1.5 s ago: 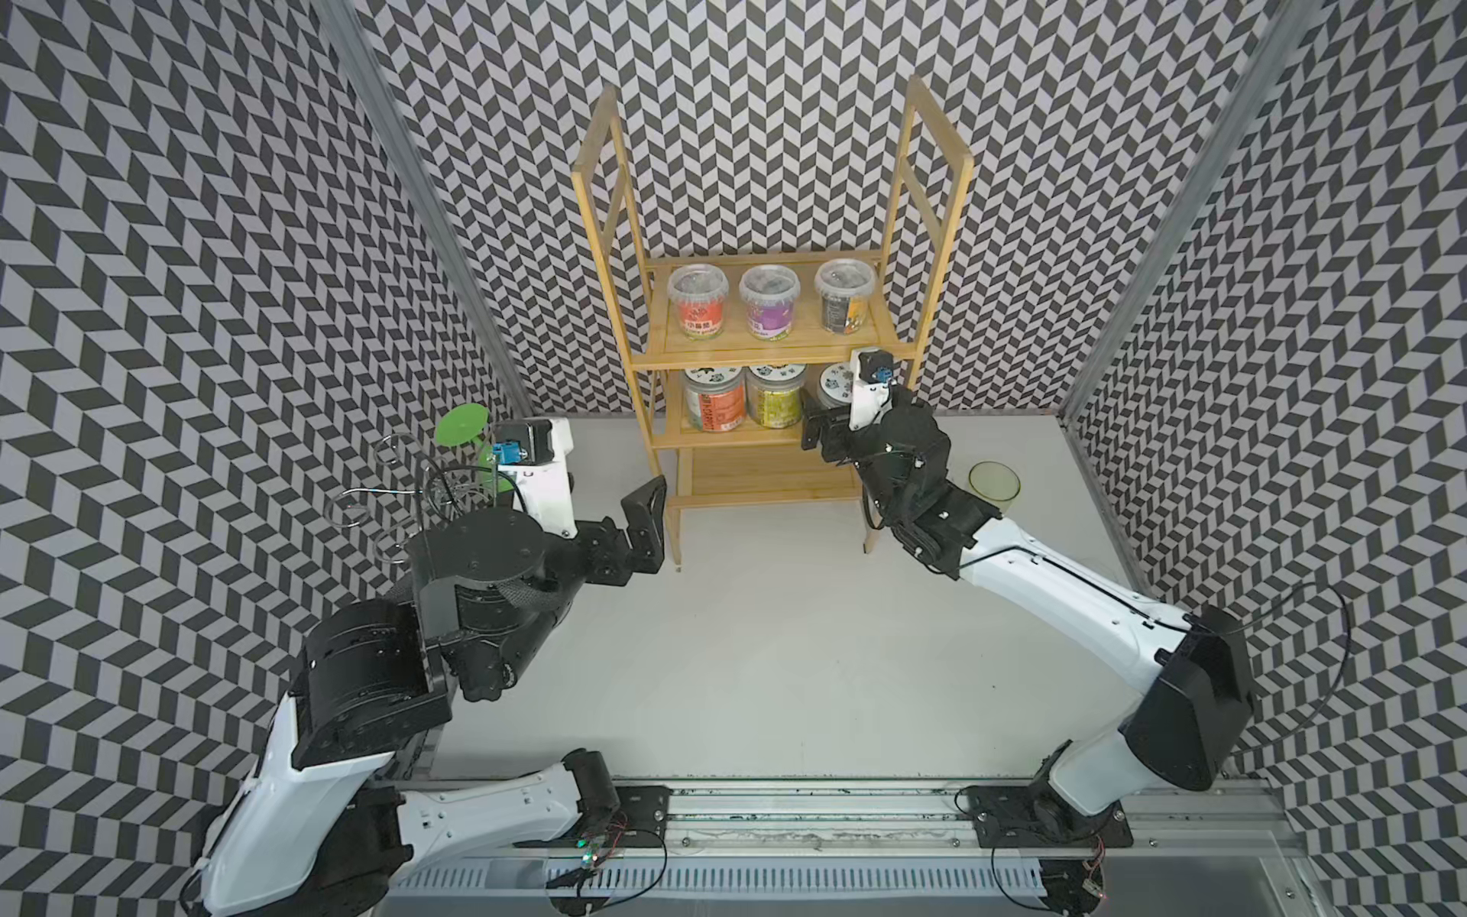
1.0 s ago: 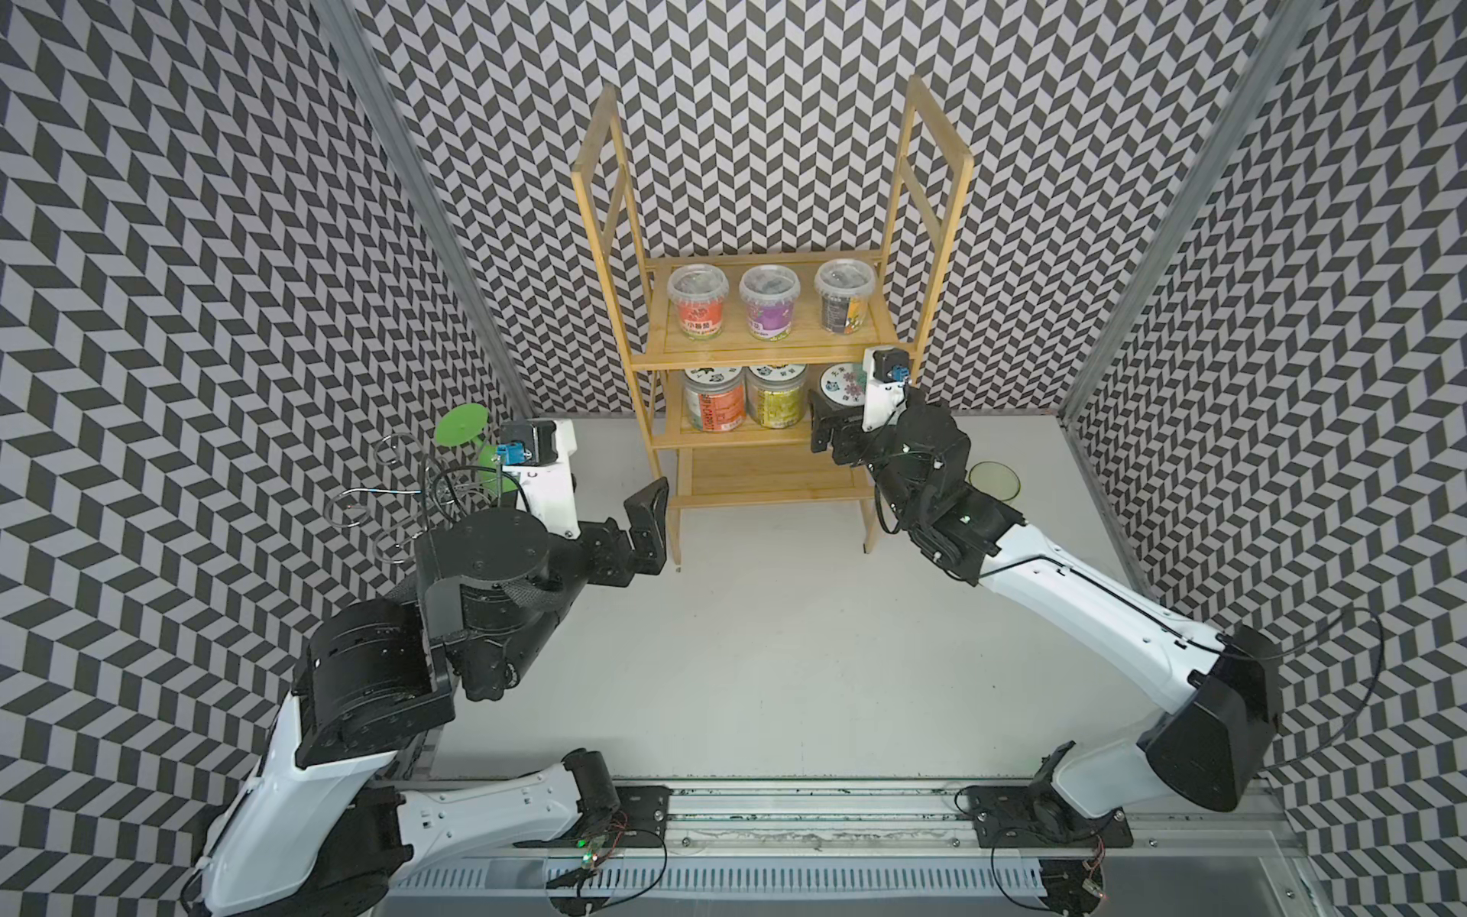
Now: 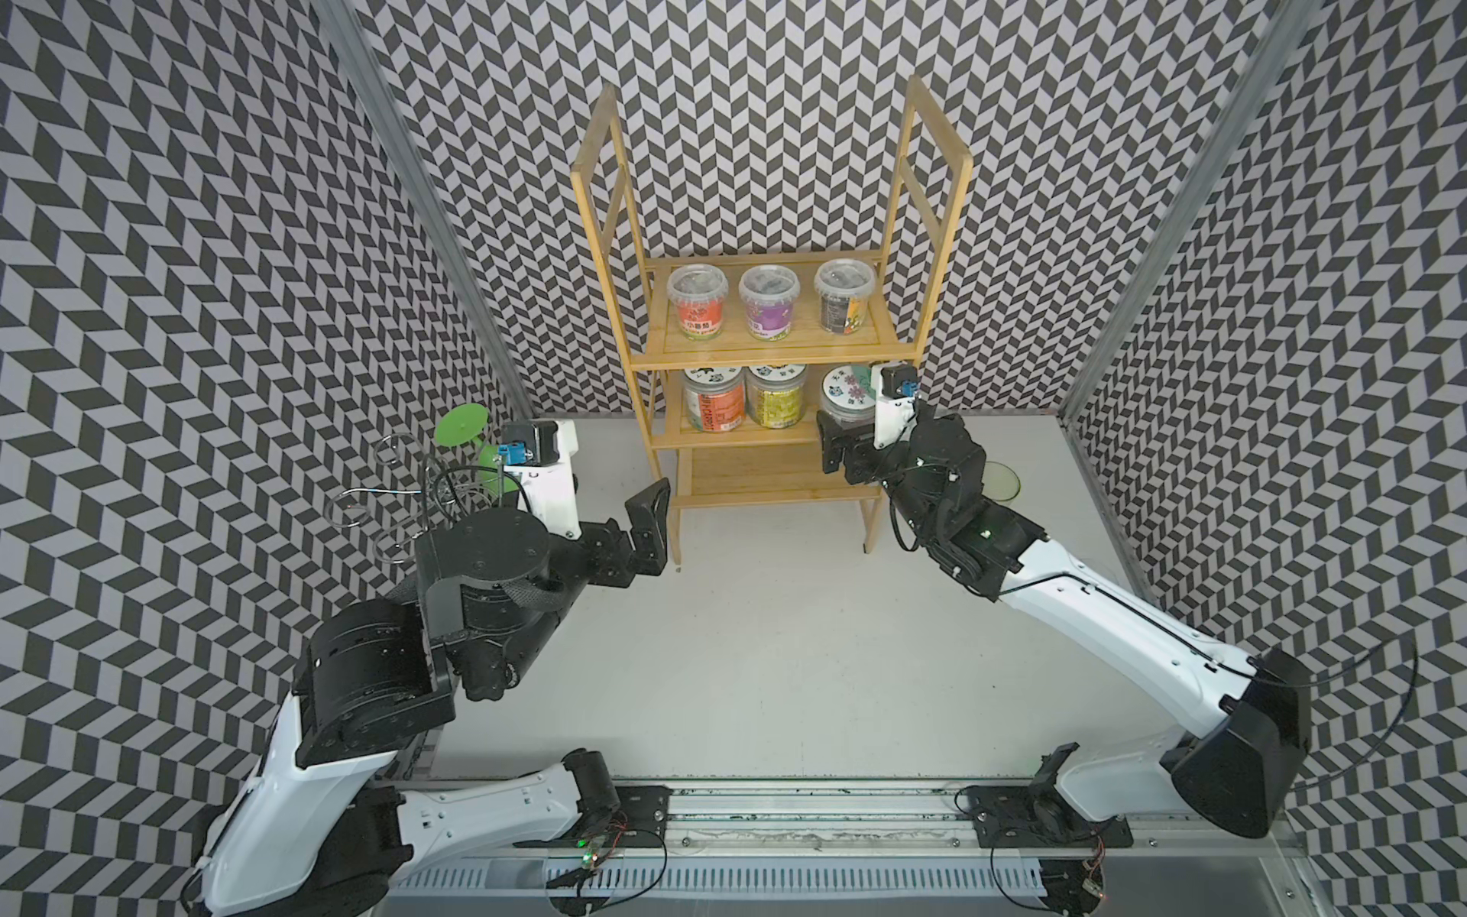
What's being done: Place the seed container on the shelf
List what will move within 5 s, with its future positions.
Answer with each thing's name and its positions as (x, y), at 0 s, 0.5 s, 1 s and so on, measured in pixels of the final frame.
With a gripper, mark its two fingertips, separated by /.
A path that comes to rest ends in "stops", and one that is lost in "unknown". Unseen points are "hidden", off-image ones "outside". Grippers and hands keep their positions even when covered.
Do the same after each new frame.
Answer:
robot's right gripper: (821, 413)/(886, 399) (818, 405)/(871, 393) (815, 394)/(867, 383) (816, 388)/(868, 377) (815, 383)/(873, 371) (815, 393)/(880, 377) (831, 394)/(887, 381) (829, 400)/(880, 387) (828, 395)/(882, 384) (828, 393)/(884, 382) (839, 404)/(900, 389)

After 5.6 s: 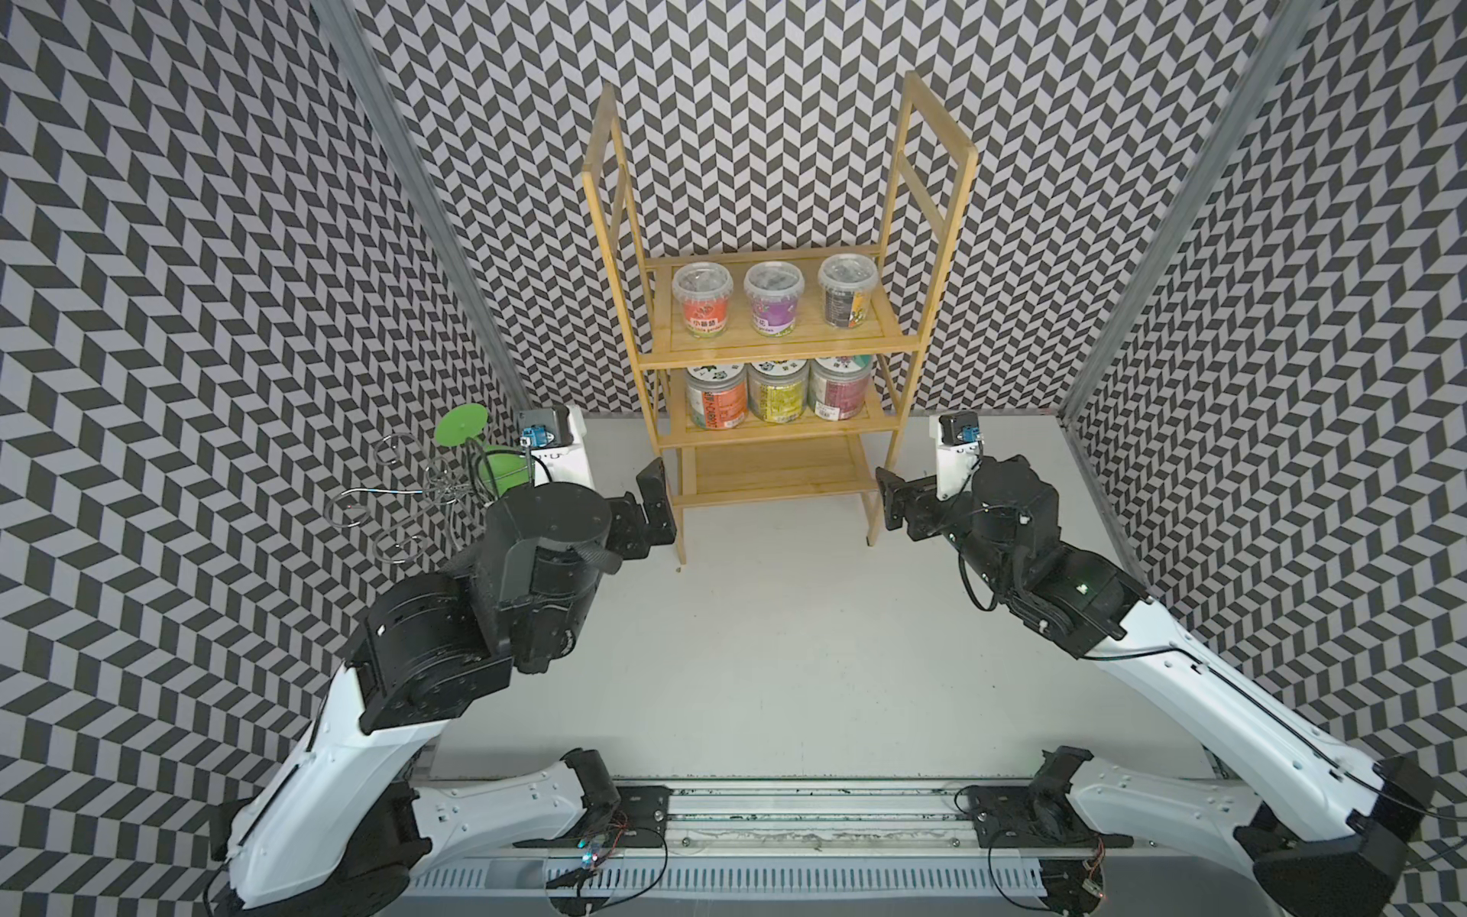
green plastic goblet: (488, 456) (488, 456) (489, 456) (496, 457) (512, 464) (506, 468) (505, 469) (506, 472) (521, 479) stops
robot's left gripper: (570, 473)/(660, 464) (530, 483)/(612, 458) (511, 493)/(581, 459) (507, 472)/(567, 433) (542, 486)/(603, 453) (521, 492)/(588, 457) (506, 486)/(580, 454) (491, 479)/(567, 445) (489, 506)/(564, 469) (492, 529)/(567, 491) (501, 527)/(576, 494)
robot's right gripper: (878, 471)/(942, 456) (946, 462)/(1014, 464) (990, 450)/(1059, 459) (1011, 479)/(1075, 498) (1022, 487)/(1086, 509) (1020, 485)/(1083, 507) stops

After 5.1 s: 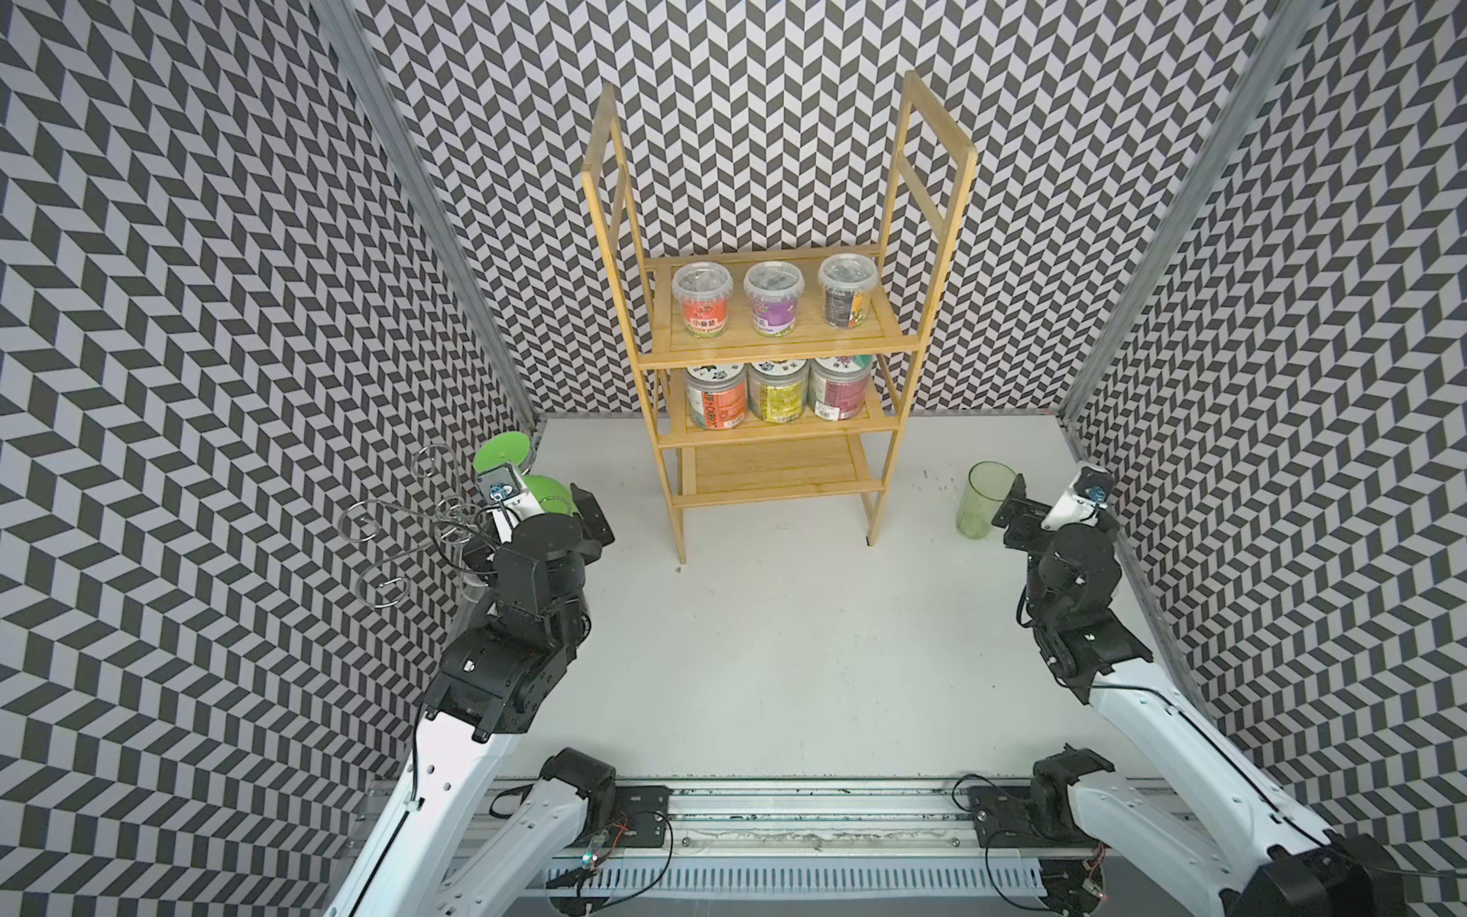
robot's left gripper: (500, 523)/(576, 491) (501, 517)/(578, 488) (500, 521)/(577, 492) (516, 518)/(593, 495) (524, 515)/(602, 496) (533, 504)/(610, 491) (553, 507)/(632, 500) (567, 508)/(645, 504) (549, 484)/(632, 478) (634, 537)/(704, 543) (658, 586)/(721, 588)
robot's right gripper: (1019, 477)/(1084, 497) (1017, 476)/(1082, 495) (1016, 470)/(1081, 490) (1016, 470)/(1081, 491) (1009, 476)/(1075, 498) (1001, 473)/(1066, 495) (990, 475)/(1054, 497) (980, 475)/(1045, 497) (984, 471)/(1049, 493) (995, 504)/(1059, 526) (991, 514)/(1059, 534)

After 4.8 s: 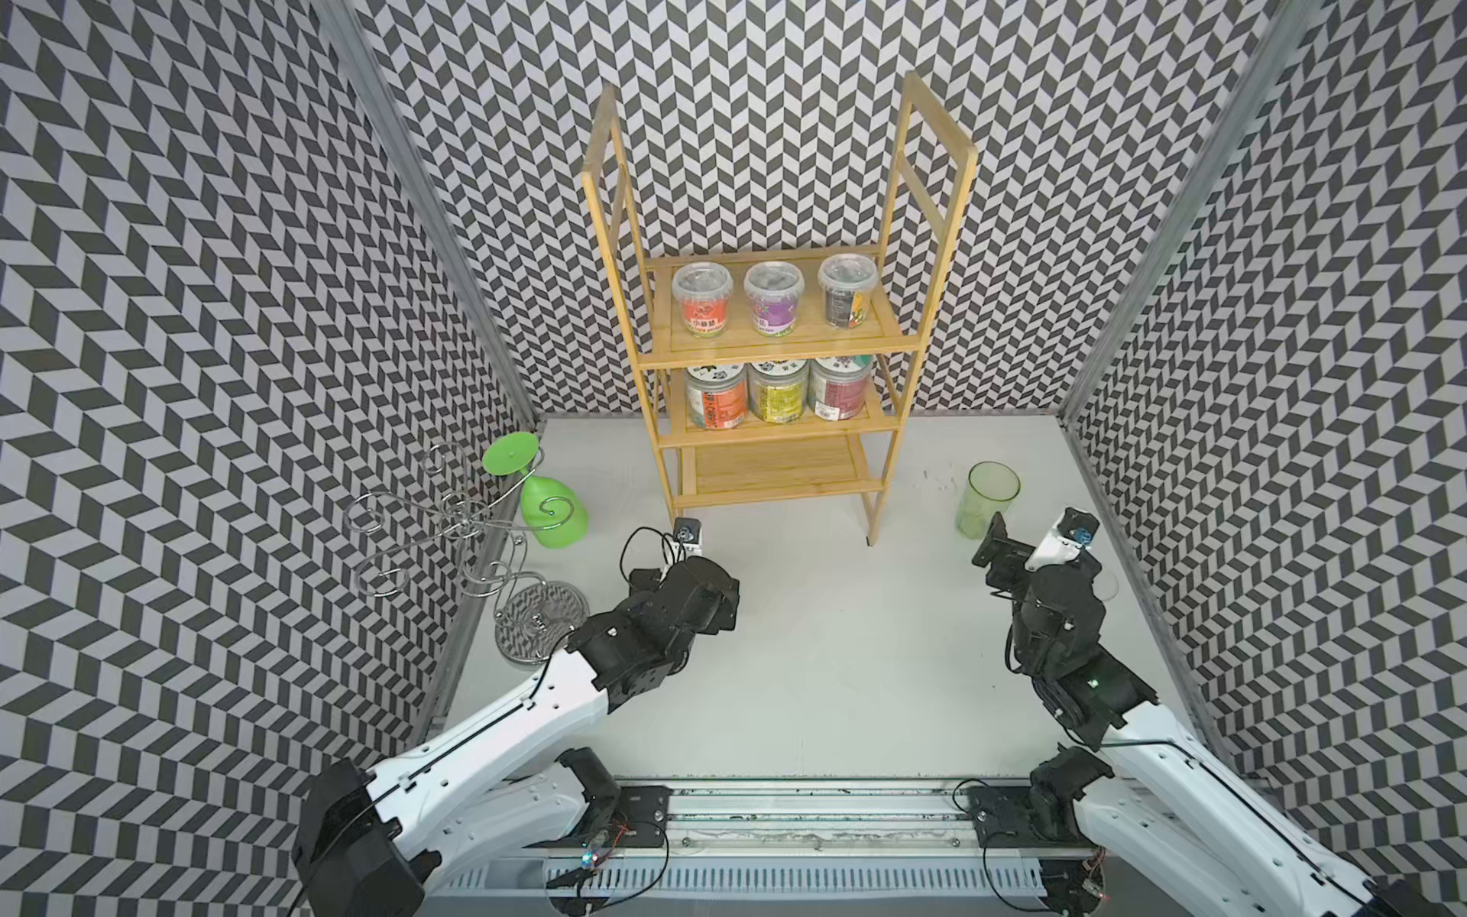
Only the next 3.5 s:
robot's left gripper: (659, 572)/(724, 579) (642, 589)/(701, 581) (630, 572)/(687, 556) (608, 556)/(660, 535) (568, 545)/(625, 523) (565, 547)/(621, 530) (577, 531)/(635, 521) (579, 529)/(637, 520)
robot's right gripper: (995, 515)/(1061, 536) (986, 522)/(1053, 540) (998, 513)/(1063, 530) (976, 519)/(1036, 528) stops

